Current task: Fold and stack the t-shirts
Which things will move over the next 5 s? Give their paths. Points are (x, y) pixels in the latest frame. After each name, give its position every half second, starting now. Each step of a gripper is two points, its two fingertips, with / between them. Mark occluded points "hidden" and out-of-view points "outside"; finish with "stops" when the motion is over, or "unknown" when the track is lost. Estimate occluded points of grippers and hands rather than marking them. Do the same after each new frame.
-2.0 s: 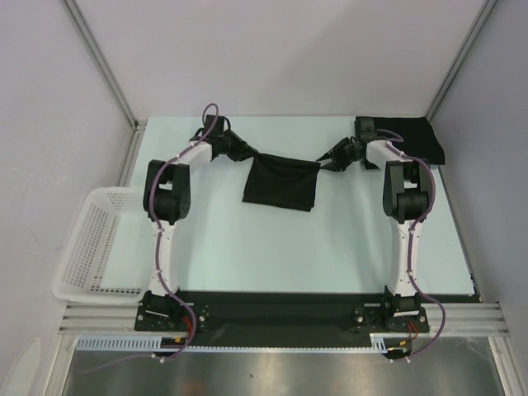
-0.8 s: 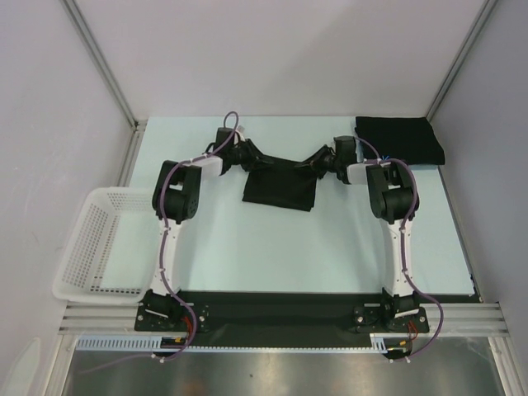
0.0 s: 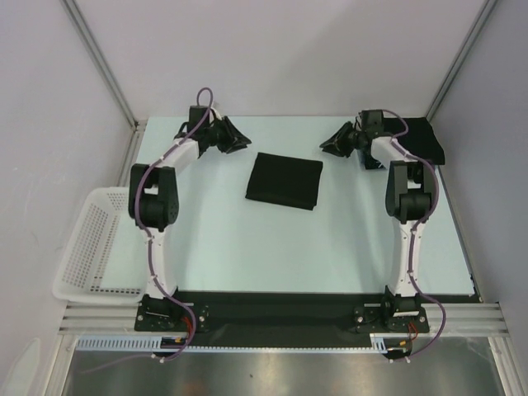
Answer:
robot's left gripper: (248, 146)/(251, 143) (272, 186)/(274, 183) (258, 189)/(262, 188) (262, 186)/(265, 184) (256, 197)/(259, 195) (243, 198)/(252, 191) (281, 225)/(290, 214) (272, 236)/(279, 225) (274, 232)/(280, 220) (295, 222)/(299, 211) (300, 218)/(303, 209)
robot's right gripper: (320, 147)/(323, 150) (289, 185)/(289, 186) (315, 198)/(316, 198) (288, 189)/(289, 191) (306, 209)/(307, 211) (331, 202)/(340, 209) (333, 209)/(345, 217) (315, 199)/(326, 207) (316, 202)/(331, 210) (341, 196)/(358, 205) (347, 200)/(364, 209)

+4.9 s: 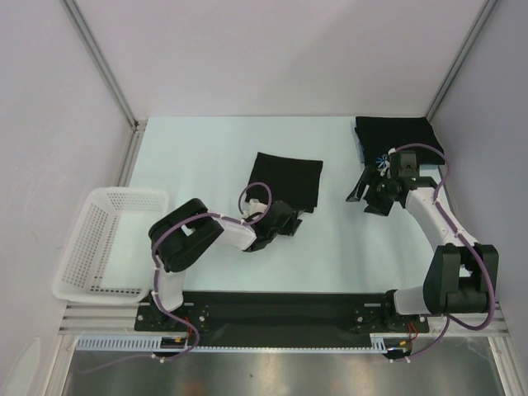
folded black t-shirt: (285, 181) (285, 180) (285, 179) (285, 177) (285, 175) (285, 172) (285, 172) (289, 174) (304, 180) (338, 172) (375, 156)
robot's left gripper: (300, 220)/(303, 210) (305, 212)/(307, 205) (302, 208)/(302, 207) (300, 201)/(300, 201) (298, 194)/(298, 194) (296, 188)/(296, 188) (294, 184)/(294, 184) (293, 198)/(296, 188) (249, 226)/(257, 217) (237, 233)/(246, 227) (239, 235)/(247, 229)
robot's right gripper: (348, 200)/(365, 209) (345, 198)/(361, 207) (338, 192)/(356, 204) (321, 184)/(333, 199) (313, 176)/(323, 192) (304, 173)/(311, 189) (303, 168)/(309, 181) (308, 170)/(308, 170) (329, 173)/(330, 173) (362, 158)/(362, 158) (389, 135)/(389, 135)

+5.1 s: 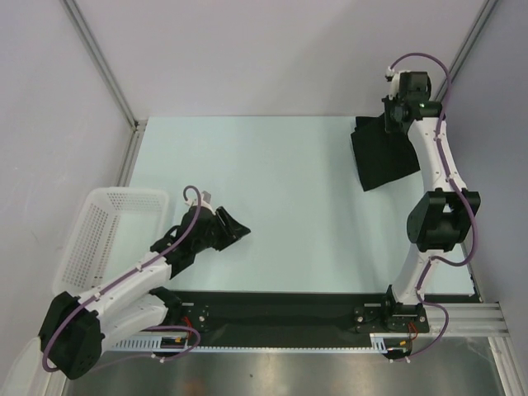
folded black t-shirt: (386, 152) (389, 141) (389, 139) (389, 139) (389, 139) (391, 139) (394, 139) (396, 141) stops
robot's left gripper: (239, 236)/(248, 230) (243, 238)/(252, 232) (243, 236)/(252, 231) (243, 236)/(251, 230) (244, 235)/(252, 229) (244, 235)/(253, 230) (245, 237)/(254, 232) (248, 235)/(257, 230) (250, 236)/(259, 231) (251, 228)/(259, 222) (242, 249)/(247, 242)
robot's right gripper: (393, 127)/(393, 127) (400, 108)/(400, 108) (390, 110)/(390, 110) (390, 110)/(390, 110) (393, 111)/(393, 111) (403, 108)/(403, 108) (409, 109)/(410, 108) (420, 113)/(420, 113) (422, 117)/(437, 117) (387, 104)/(416, 106) (310, 185)/(329, 193)

